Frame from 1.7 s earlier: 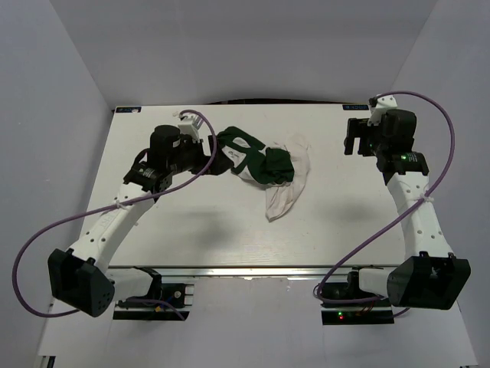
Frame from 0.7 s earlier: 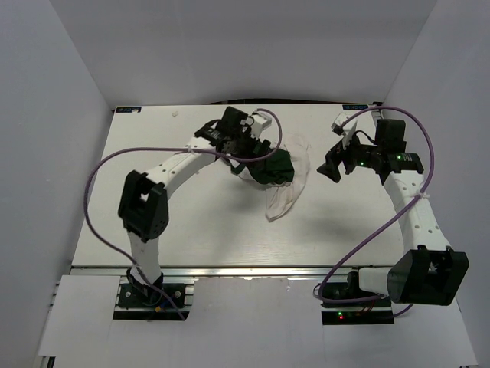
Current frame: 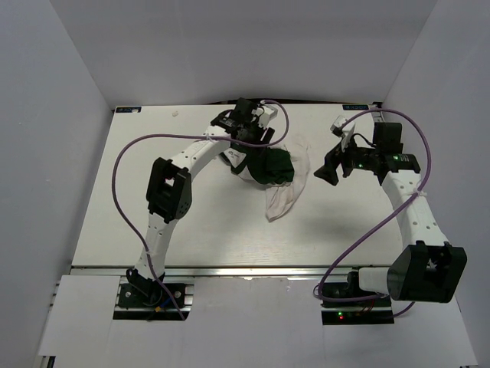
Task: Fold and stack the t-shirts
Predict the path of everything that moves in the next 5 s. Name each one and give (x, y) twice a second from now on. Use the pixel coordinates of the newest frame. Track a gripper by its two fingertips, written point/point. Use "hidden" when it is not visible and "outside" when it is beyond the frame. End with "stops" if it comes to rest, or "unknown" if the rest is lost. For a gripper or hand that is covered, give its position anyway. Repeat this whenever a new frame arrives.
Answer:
white t-shirt with green sleeves: (273, 167) (273, 167) (273, 167) (271, 167) (263, 168) (254, 171) (249, 173) stops
robot's left gripper: (251, 145)/(264, 153) (244, 141)/(253, 143) (255, 156)/(256, 156) (250, 144)/(250, 144) (211, 151)/(211, 151) (191, 189)/(191, 189) (180, 187)/(193, 182) (183, 168)/(195, 163) (180, 170)/(193, 164) (180, 170)/(192, 164) (188, 164)/(200, 161)
robot's right gripper: (314, 173)/(326, 155) (313, 176)/(326, 160) (314, 175)/(327, 159) (314, 177)/(327, 160) (313, 178)/(324, 161) (304, 184)/(312, 167) (297, 189)/(304, 172) (255, 189)/(268, 173) (240, 174)/(254, 165) (245, 175)/(245, 175) (252, 146)/(252, 146)

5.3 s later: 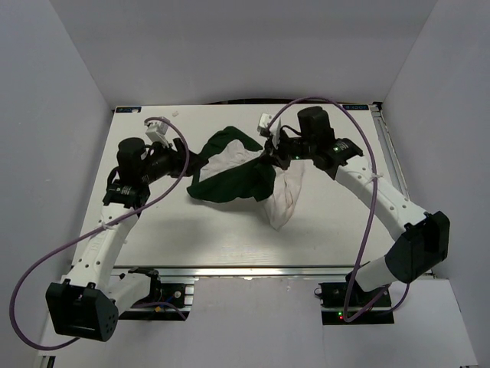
white t-shirt with green sleeves: (248, 173) (247, 176) (250, 181) (250, 182) (250, 186) (249, 182) (247, 179) stops
robot's left gripper: (197, 159)/(208, 159) (206, 173)/(215, 175) (210, 185)/(218, 188) (219, 192)/(227, 200) (215, 200)/(223, 207) (215, 202)/(223, 211) (226, 190)/(232, 202) (234, 190)/(239, 202) (239, 186)/(244, 200) (238, 170)/(243, 183) (242, 190)/(244, 198)
robot's right gripper: (258, 159)/(258, 159) (273, 197)/(273, 197) (273, 226)/(273, 226) (272, 233)/(272, 233) (265, 252)/(265, 252) (263, 236)/(263, 236) (265, 195)/(265, 195) (266, 180)/(266, 180) stops

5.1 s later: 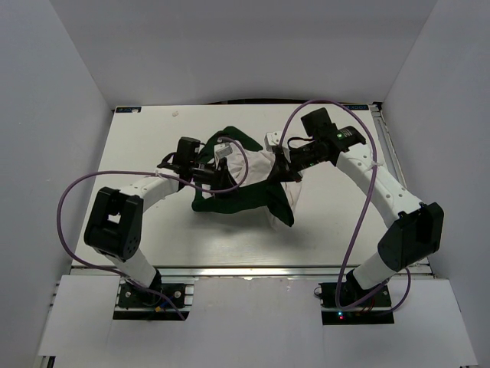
white t-shirt with green sleeves: (249, 176) (249, 175) (251, 171) (246, 168) (238, 164) (213, 164) (206, 164) (205, 164) (204, 165) (204, 163) (205, 155)
robot's left gripper: (242, 192)/(243, 198) (242, 194)/(242, 194) (225, 150)/(225, 150) (202, 135)/(202, 135) (174, 130)/(174, 130) (146, 108)/(146, 108) (146, 110)/(146, 110) (147, 114)/(147, 114) stops
robot's right gripper: (266, 182)/(266, 182) (265, 181)/(265, 181) (257, 139)/(260, 129) (275, 151)/(281, 141) (282, 146)/(289, 138) (279, 174)/(282, 163) (253, 220)/(244, 205) (226, 242)/(219, 231) (221, 241)/(215, 231) (222, 245)/(217, 235) (219, 239)/(219, 239)

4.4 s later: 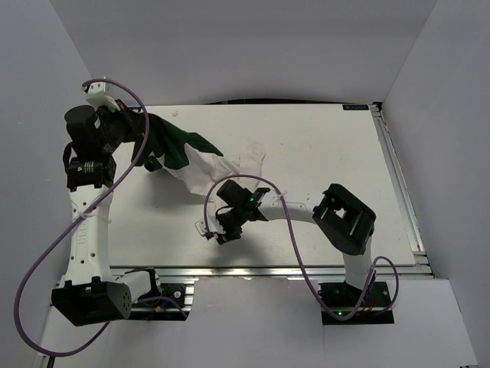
white t-shirt with green sleeves: (204, 165) (205, 157) (206, 150) (211, 140) (241, 119) (253, 108) (253, 93) (242, 114) (244, 172) (245, 177) (245, 177)
robot's left gripper: (147, 116)/(147, 116) (147, 117)/(147, 117) (147, 117)/(147, 117) (142, 94)/(142, 94) (138, 79)/(138, 79) (134, 64)/(134, 64) (97, 33)/(97, 33) (68, 5)/(68, 5) (149, 90)/(149, 90) (171, 114)/(171, 114) (174, 107)/(174, 107)
robot's right gripper: (220, 244)/(214, 234) (221, 243)/(219, 239) (232, 204)/(232, 204) (302, 111)/(302, 111) (356, 68)/(356, 68) (383, 32)/(383, 32) outside outside (354, 96)/(354, 96) (328, 114)/(328, 114) (325, 104)/(325, 104)

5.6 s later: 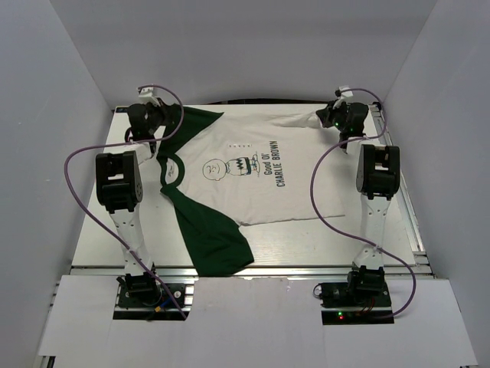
white t-shirt with green sleeves: (245, 178) (245, 179) (245, 181) (245, 183) (245, 185) stops
robot's left gripper: (175, 107)/(175, 107) (175, 119)/(175, 119) (174, 125)/(174, 125) (174, 126)/(174, 126) (173, 132)/(173, 132) (173, 136)/(173, 136) (173, 141)/(173, 141) (174, 145)/(174, 145) (176, 154)/(176, 154) (176, 157)/(176, 156) (173, 157)/(178, 155)
robot's right gripper: (318, 111)/(318, 111) (322, 109)/(322, 109) (324, 113)/(324, 113) (324, 121)/(324, 121) (326, 123)/(326, 123) (326, 126)/(326, 126) (326, 129)/(326, 129) (326, 130)/(326, 130) (326, 129)/(326, 129) (333, 130)/(337, 129) (319, 115)/(319, 115)

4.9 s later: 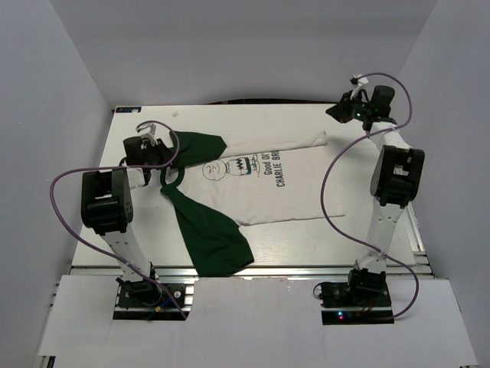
robot's left gripper: (174, 156)/(177, 156) (170, 152)/(179, 149) (162, 136)/(174, 133) (164, 140)/(175, 137) (166, 130)/(178, 120) (171, 141)/(181, 131) (180, 132)/(180, 132) (181, 123)/(181, 123) (190, 149)/(190, 149) (196, 174)/(196, 174) (198, 191)/(199, 190)
robot's right gripper: (326, 111)/(326, 111) (314, 131)/(314, 131) (315, 145)/(315, 145) (321, 148)/(321, 148) (319, 129)/(322, 126) (317, 136)/(320, 134) (318, 139)/(320, 137) (318, 142)/(320, 140) stops

